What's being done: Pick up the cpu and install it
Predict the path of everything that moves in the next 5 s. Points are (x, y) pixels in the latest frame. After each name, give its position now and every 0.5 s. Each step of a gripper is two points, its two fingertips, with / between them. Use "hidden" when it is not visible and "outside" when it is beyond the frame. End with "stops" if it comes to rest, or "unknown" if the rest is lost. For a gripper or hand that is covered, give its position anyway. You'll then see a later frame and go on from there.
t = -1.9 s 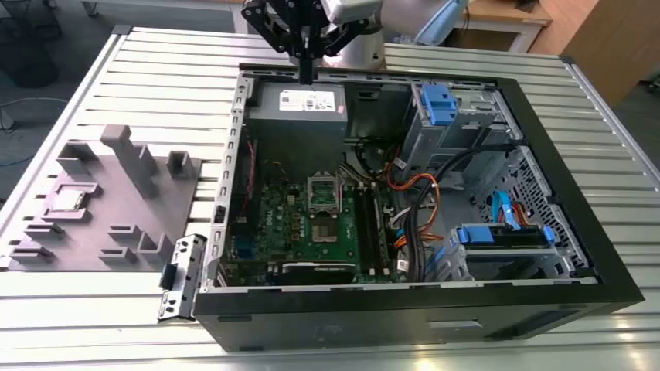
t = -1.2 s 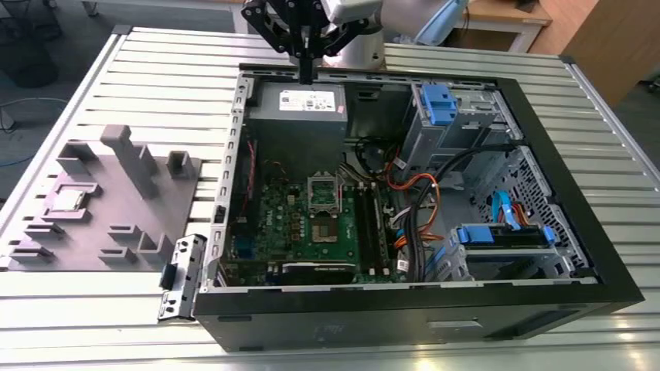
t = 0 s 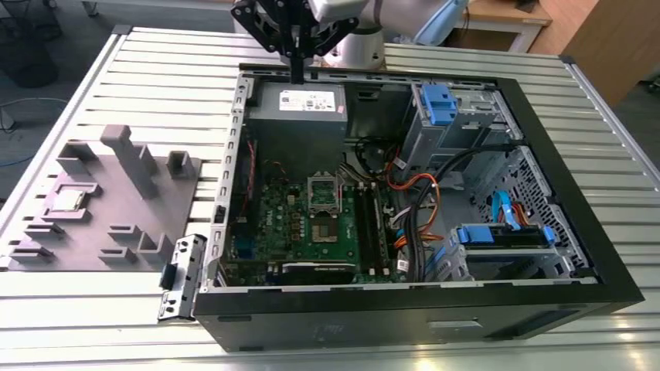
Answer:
gripper: (299, 84)/(299, 84) (292, 84)/(291, 84) (283, 84)/(282, 84) (272, 83)/(272, 83) (262, 83)/(261, 83) (258, 83)/(257, 83) (257, 83)/(257, 83) (257, 83)/(257, 83) (254, 83)/(254, 83) (248, 83)/(248, 83) (238, 83)/(237, 83)

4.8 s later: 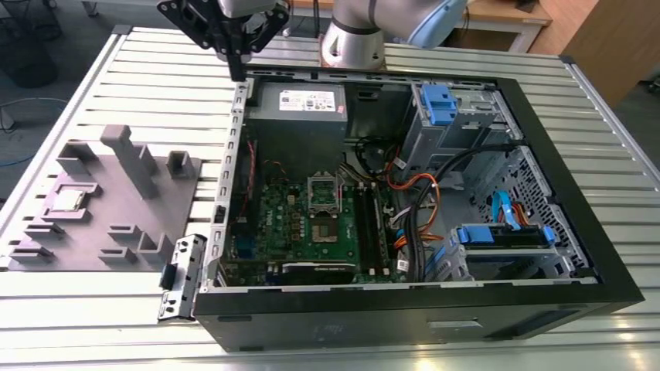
gripper: (242, 83)/(241, 83) (231, 82)/(231, 82) (218, 82)/(218, 82) (214, 82)/(214, 82) (214, 82)/(213, 82) (213, 82)/(213, 82) (210, 82)/(209, 82) (202, 82)/(201, 82) (195, 82)/(194, 82) stops

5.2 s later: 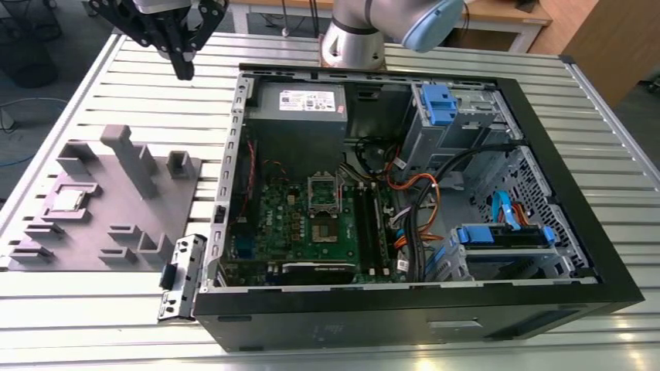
gripper: (189, 82)/(189, 82) (189, 82)/(188, 82) (188, 82)/(187, 82) (185, 82)/(184, 82) (183, 82)/(182, 82) (179, 82)/(179, 82) (175, 82)/(174, 81) (170, 81)/(169, 81) stops

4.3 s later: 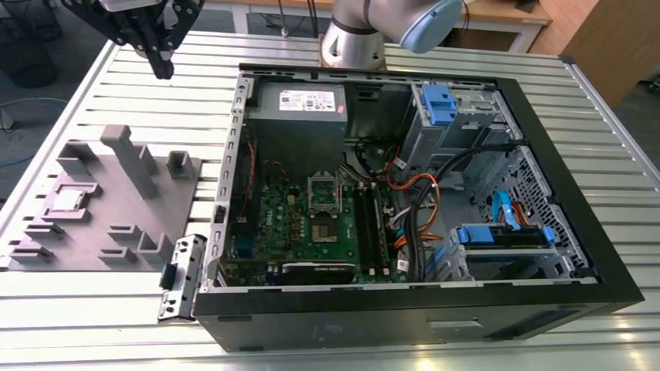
gripper: (169, 81)/(168, 81) (168, 81)/(167, 81) (166, 81)/(166, 81) (163, 81)/(162, 81) (154, 81)/(153, 81) (144, 81)/(143, 81) (135, 81)/(135, 81) (126, 81)/(125, 81) (116, 82)/(115, 82) (107, 83)/(106, 83) (100, 84)/(99, 84)

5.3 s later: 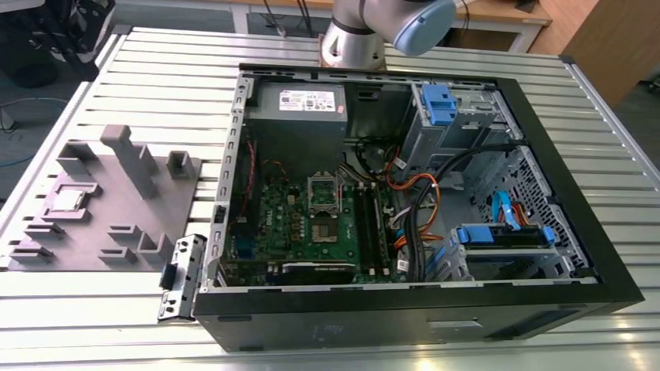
gripper: (95, 85)/(95, 85) (89, 86)/(89, 86) (86, 89)/(85, 89) (84, 92)/(83, 92) (82, 95)/(81, 95) (80, 98)/(79, 98) (80, 98)/(79, 98) (79, 100)/(78, 100) (76, 105)/(75, 105) (72, 111)/(72, 111) (72, 111)/(71, 111)

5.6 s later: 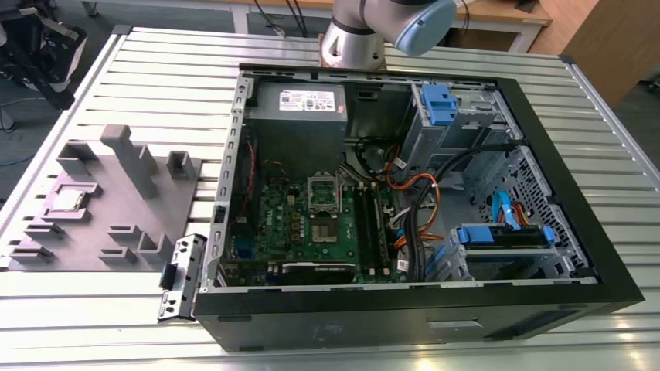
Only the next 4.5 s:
gripper: (71, 113)/(70, 113) (67, 115)/(66, 115) (63, 120)/(63, 120) (60, 125)/(59, 125) (55, 134)/(55, 134) (56, 135)/(55, 135) (54, 138)/(53, 138) stops

